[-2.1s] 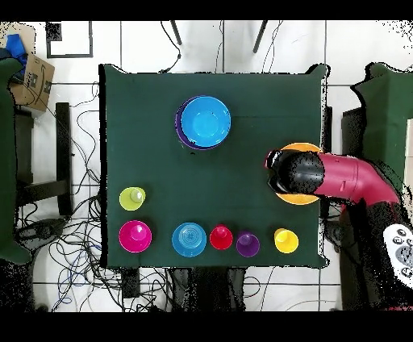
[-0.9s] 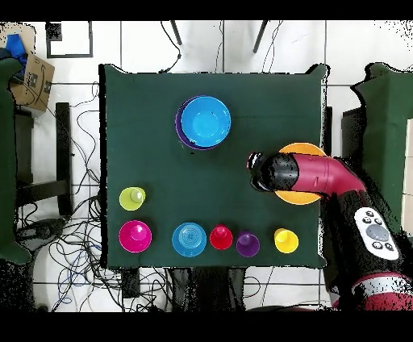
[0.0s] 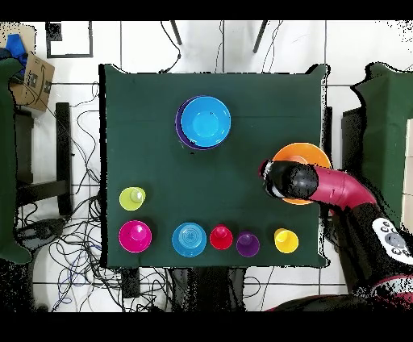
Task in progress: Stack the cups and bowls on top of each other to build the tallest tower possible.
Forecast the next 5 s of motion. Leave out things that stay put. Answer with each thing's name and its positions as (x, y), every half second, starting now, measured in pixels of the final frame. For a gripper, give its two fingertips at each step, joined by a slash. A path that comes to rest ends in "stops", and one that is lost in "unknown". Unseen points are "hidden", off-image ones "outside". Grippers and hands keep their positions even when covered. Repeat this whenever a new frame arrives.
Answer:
orange bowl: (301, 174) (301, 174) (301, 173) (300, 172) (290, 163) (265, 152) (249, 132) (239, 117) (242, 117) (242, 126) (224, 141)
gripper: (266, 168)/(277, 173) (265, 167)/(271, 170) (273, 164)/(273, 164) (272, 162)/(273, 162) (269, 154)/(269, 154) (244, 140)/(244, 140) (217, 120)/(217, 120) (208, 115)/(208, 115) (216, 112)/(216, 112) (220, 117)/(220, 117) (196, 127)/(196, 127)

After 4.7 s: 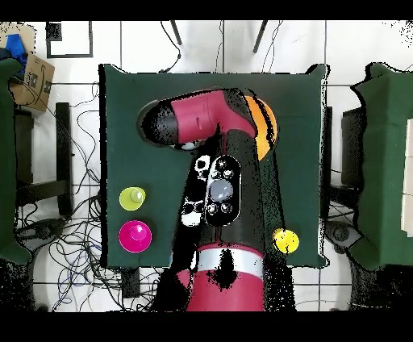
orange bowl: (240, 130) (214, 148) (209, 155) (218, 144) (221, 136) (221, 136) (223, 144) (223, 146) (209, 145) (190, 146) (196, 147)
gripper: (213, 121)/(213, 121) (186, 134)/(186, 134) (182, 140)/(182, 140) (194, 130)/(194, 130) (198, 122)/(198, 122) (197, 125)/(197, 125) (198, 131)/(198, 131) (195, 133)/(195, 133) (179, 135)/(179, 135) (160, 135)/(160, 135) (170, 132)/(170, 132)

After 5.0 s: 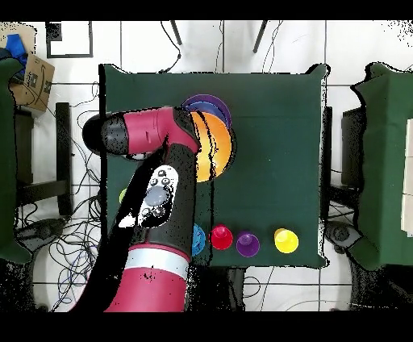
orange bowl: (196, 147) (206, 136) (217, 118) (220, 101) (215, 93) (212, 92) (207, 92) (210, 96) (220, 108) (223, 124) (218, 132)
gripper: (169, 133)/(169, 133) (181, 119)/(181, 119) (200, 101)/(200, 101) (202, 89)/(202, 89) (192, 74)/(192, 74) (182, 76)/(182, 76) (185, 68)/(185, 68) (189, 73)/(189, 73) (198, 88)/(198, 88) (201, 108)/(201, 108) (199, 116)/(199, 116)

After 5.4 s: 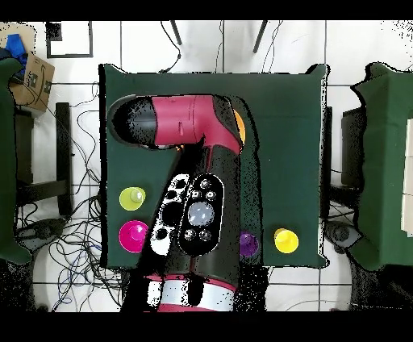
orange bowl: (208, 132) (203, 133) (205, 131) (213, 126) (218, 120) (218, 115) (214, 112) (210, 112) (202, 114) (197, 116) (199, 118)
gripper: (189, 118)/(189, 118) (184, 118)/(184, 118) (187, 118)/(187, 118) (194, 108)/(194, 108) (198, 101)/(198, 101) (197, 95)/(197, 95) (193, 94)/(193, 94) (190, 94)/(190, 94) (178, 92)/(192, 97) (170, 94)/(184, 99) (170, 98)/(184, 103)

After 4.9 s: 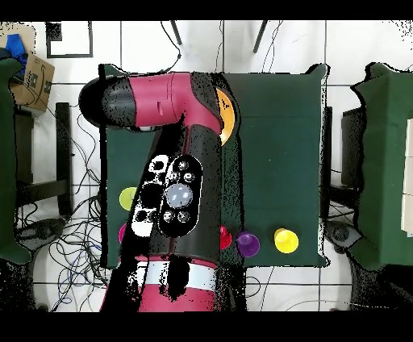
orange bowl: (197, 117) (203, 119) (205, 119) (206, 128) stops
gripper: (170, 96)/(184, 101) (177, 103)/(191, 109) (195, 116)/(207, 122) (197, 138)/(208, 144) (202, 149)/(214, 156) (209, 132)/(224, 143) (223, 115)/(239, 128) (222, 109)/(238, 121) (234, 135)/(248, 146) (244, 175)/(257, 184) (236, 191)/(250, 198)

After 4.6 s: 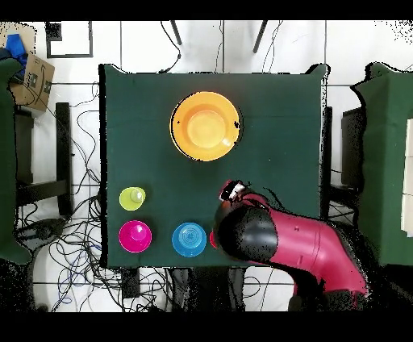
gripper: (242, 184)/(256, 192) (234, 191)/(248, 197) (225, 196)/(238, 199) (217, 201)/(229, 203) (218, 217)/(229, 220) (217, 235)/(228, 238) (218, 243)/(231, 247) (223, 241)/(235, 245) (221, 236)/(234, 240) (218, 231)/(231, 235) (218, 216)/(233, 220)

